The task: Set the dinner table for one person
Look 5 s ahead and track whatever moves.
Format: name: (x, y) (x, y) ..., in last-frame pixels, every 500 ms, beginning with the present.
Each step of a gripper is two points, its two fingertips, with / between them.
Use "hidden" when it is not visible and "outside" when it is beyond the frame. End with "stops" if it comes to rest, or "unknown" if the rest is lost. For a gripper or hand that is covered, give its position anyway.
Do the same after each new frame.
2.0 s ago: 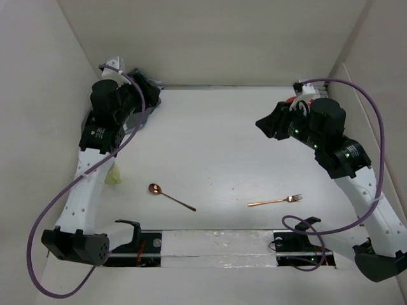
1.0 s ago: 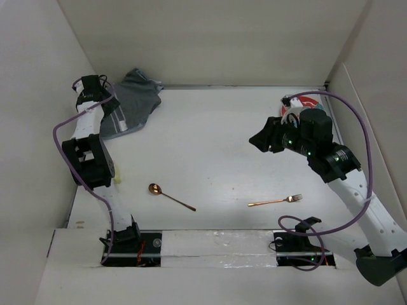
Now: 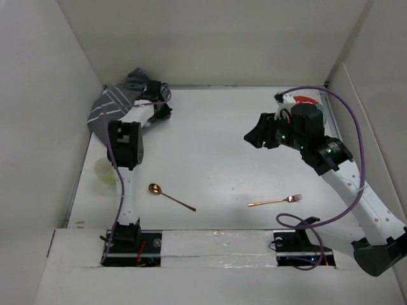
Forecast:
gray striped cloth placemat: (127, 110) (132, 113) (133, 112) (134, 113) (162, 119) (219, 120) (221, 120) (221, 120) (220, 118) (218, 111) (216, 101)
robot's left gripper: (169, 117)/(171, 116) (209, 116)/(217, 112) (137, 121)/(152, 114) (152, 127)/(155, 126) (179, 122)/(181, 121) (230, 116)/(241, 114) (195, 135)/(199, 134) (200, 155)/(209, 151) (210, 150)/(215, 148) (185, 122)/(187, 122) (160, 111)/(165, 109)
robot's right gripper: (244, 137)/(253, 135) (245, 135)/(249, 134) (241, 138)/(248, 137) (242, 139)/(250, 138) (241, 136)/(249, 135) (244, 140)/(251, 140) (267, 143)/(272, 146) (273, 139)/(278, 144) (274, 139)/(274, 140) (268, 119)/(268, 119) (272, 110)/(272, 110)

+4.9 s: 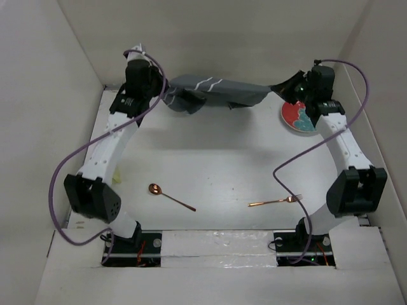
gray striped cloth placemat: (215, 93) (218, 130) (219, 135) (219, 135) (219, 135) (219, 135) (217, 124) (209, 101) (209, 102) (206, 68) (206, 109)
robot's left gripper: (165, 81)/(167, 80) (147, 153)/(164, 146) (152, 170)/(162, 163) (153, 176)/(162, 168) (157, 169)/(158, 167) (156, 162)/(158, 161) (155, 146)/(156, 145) (98, 29)/(100, 27) (141, 62)/(143, 61) (132, 55)/(133, 54) (147, 145)/(148, 143)
robot's right gripper: (272, 88)/(272, 88) (275, 154)/(275, 154) (275, 151)/(281, 156) (277, 153)/(285, 160) (275, 164)/(285, 173) (274, 168)/(278, 175) (275, 155)/(275, 155) (320, 54)/(320, 54) (282, 68)/(282, 68) (278, 52)/(278, 52) (264, 140)/(264, 140)

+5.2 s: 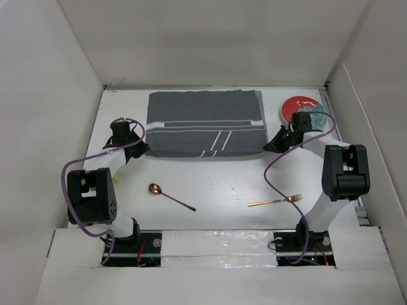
gray striped cloth placemat: (206, 124) (210, 130) (211, 134) (211, 138) stops
red and teal plate: (303, 114) (303, 114) (303, 114) (303, 114) (303, 114) (303, 114) (303, 114) (303, 112) (303, 110) (299, 99) (227, 115)
robot's left gripper: (147, 149)/(149, 148) (148, 159)/(149, 158) (148, 169)/(149, 167) (148, 173)/(150, 172) (144, 145)/(149, 141) (196, 115)/(197, 115) (188, 140)/(196, 141) (185, 133)/(193, 133) (171, 125)/(179, 125) (177, 116)/(184, 116) (168, 105)/(175, 104)
robot's right gripper: (264, 149)/(264, 149) (267, 164)/(267, 164) (270, 166)/(270, 166) (271, 172)/(271, 172) (273, 145)/(279, 149) (311, 126)/(312, 129) (311, 128)/(312, 138) (310, 126)/(310, 132) (310, 125)/(310, 128) (313, 110)/(313, 110) (244, 119)/(244, 119)

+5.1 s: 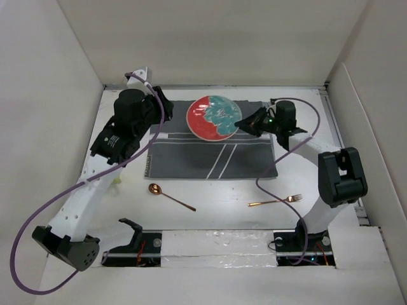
red and teal plate: (214, 118) (209, 125) (206, 132) (207, 135) stops
pale yellow mug: (107, 171) (107, 171) (107, 171) (107, 171) (107, 171) (107, 171) (107, 171) (107, 171) (108, 170) (113, 166) (180, 101)
robot's left gripper: (164, 105)/(172, 104) (142, 111)/(151, 109) (143, 114)/(152, 112) (143, 114)/(152, 112) (133, 92)/(136, 91) (125, 100)/(137, 95) (117, 108)/(130, 103) (117, 115)/(131, 110) (118, 121)/(131, 117) (116, 121)/(129, 117) (143, 118)/(156, 114)
robot's right gripper: (237, 123)/(237, 123) (225, 131)/(225, 131) (224, 136)/(224, 136) (224, 144)/(228, 148) (236, 129)/(236, 129) (170, 149)/(170, 149) (114, 180)/(124, 169) (115, 185)/(127, 174) (109, 182)/(118, 176) (118, 172)/(120, 171) (204, 85)/(207, 85)

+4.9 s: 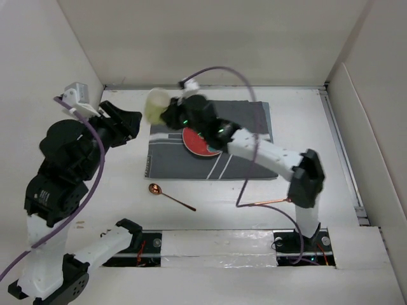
pale yellow mug: (158, 107) (266, 78) (255, 97) (253, 105) stops
copper fork: (276, 201) (276, 201) (276, 201) (276, 201) (276, 201) (276, 201) (276, 201) (276, 201) (276, 201) (269, 191) (241, 160)
robot's left gripper: (129, 116)/(142, 112) (167, 125)/(178, 123) (171, 125)/(181, 123) (173, 126)/(184, 125) (174, 126)/(184, 125) (195, 125)/(202, 127) (257, 184)/(264, 194) (272, 195)/(277, 206) (278, 198)/(282, 206) (275, 198)/(276, 200) (248, 143)/(249, 144)
robot's right gripper: (162, 114)/(164, 114) (264, 82)/(266, 83) (256, 101)/(258, 101) (252, 109)/(255, 109) (250, 109)/(262, 111) (275, 87)/(275, 87) (321, 60)/(322, 61) (307, 70)/(309, 71) (295, 71)/(296, 72) (300, 59)/(301, 59) (305, 49)/(307, 50)

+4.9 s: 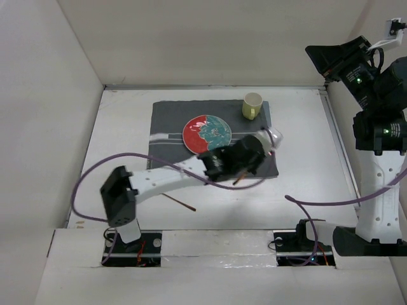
copper fork: (254, 166) (181, 130) (172, 141) stops
copper spoon: (170, 197) (170, 197) (170, 197) (170, 197) (170, 197) (170, 197) (170, 197) (170, 197) (172, 193) (179, 167) (234, 135)
robot's left gripper: (260, 157)/(261, 159) (174, 124)/(176, 124) (172, 138)/(174, 138) (173, 133)/(175, 133) (172, 133)/(175, 133) (169, 124)/(172, 124) (149, 92)/(155, 90) (140, 111)/(149, 109) (138, 114)/(148, 112) (141, 110)/(150, 108) (158, 105)/(167, 104)
robot's right gripper: (309, 45)/(310, 45) (262, 98)/(263, 99) (259, 119)/(261, 120) (259, 127)/(261, 127) (253, 129)/(258, 130) (238, 139)/(238, 139) (184, 185)/(193, 178) (173, 198)/(182, 189) (165, 198)/(167, 195) (174, 171)/(174, 171) (236, 126)/(236, 126)

